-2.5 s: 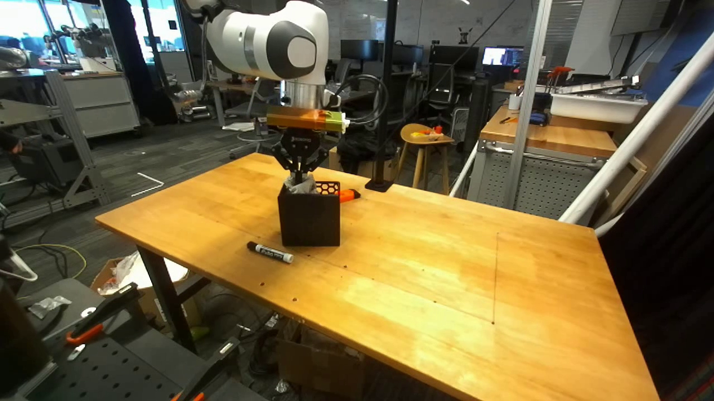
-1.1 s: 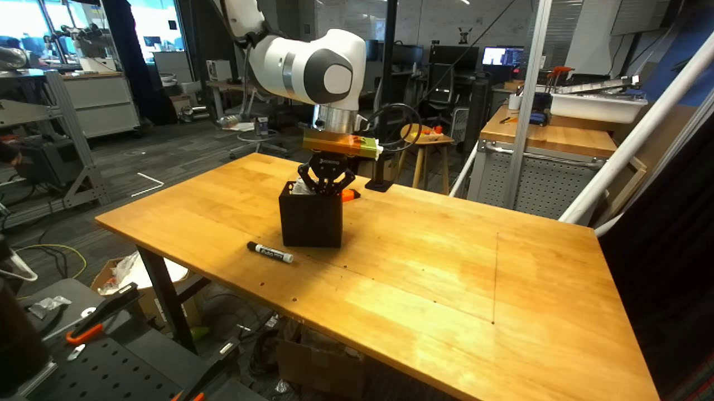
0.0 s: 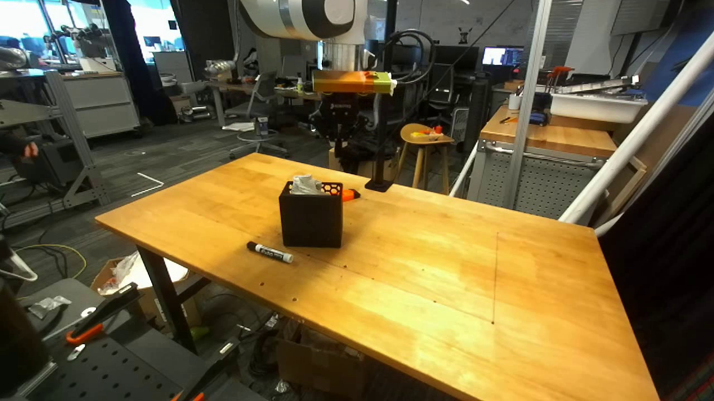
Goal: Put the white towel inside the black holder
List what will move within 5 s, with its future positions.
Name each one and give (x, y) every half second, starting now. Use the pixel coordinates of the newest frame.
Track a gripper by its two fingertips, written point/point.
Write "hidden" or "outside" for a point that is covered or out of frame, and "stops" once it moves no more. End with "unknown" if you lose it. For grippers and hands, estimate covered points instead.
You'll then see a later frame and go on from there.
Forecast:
gripper: (340, 158)/(339, 158) (312, 154)/(312, 154) (284, 164)/(283, 164) (284, 165)/(284, 165) (290, 164)/(290, 164) (299, 167)/(298, 167) (306, 171)/(306, 171) (304, 175)/(303, 175) (302, 181)/(301, 181) (300, 186)/(300, 186) (303, 196)/(302, 196)

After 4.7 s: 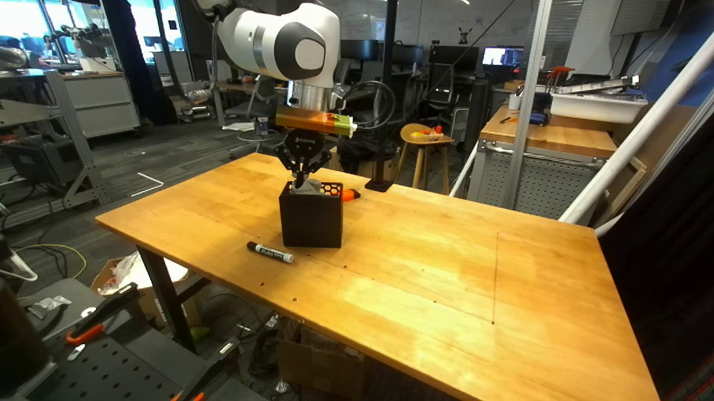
gripper: (300, 188)/(300, 188) (304, 199)/(303, 199) (304, 211)/(303, 211) (301, 217)/(301, 217) (305, 215)/(305, 215) (318, 191)/(317, 191) (299, 179)/(298, 179) (295, 178)/(294, 178) (301, 175)/(300, 175) (311, 179)/(311, 179) (310, 183)/(310, 183)

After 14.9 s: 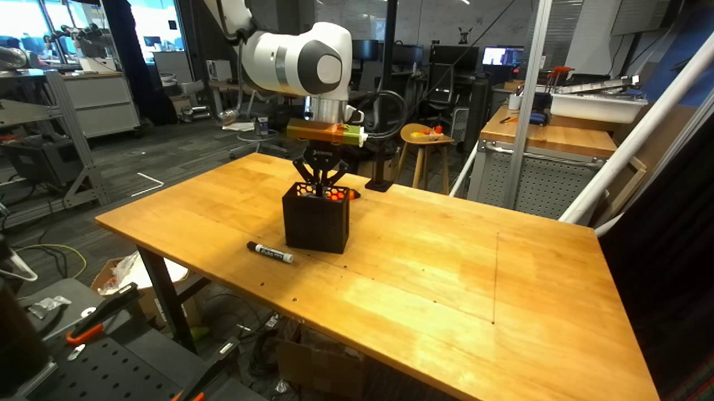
gripper: (320, 201)/(320, 201) (321, 196)/(320, 196) (314, 204)/(314, 204) (308, 209)/(308, 209) (306, 206)/(306, 206) (313, 191)/(313, 191) (313, 192)/(313, 192) (307, 206)/(306, 206) (302, 218)/(302, 218) (304, 219)/(304, 219) (313, 203)/(312, 203)

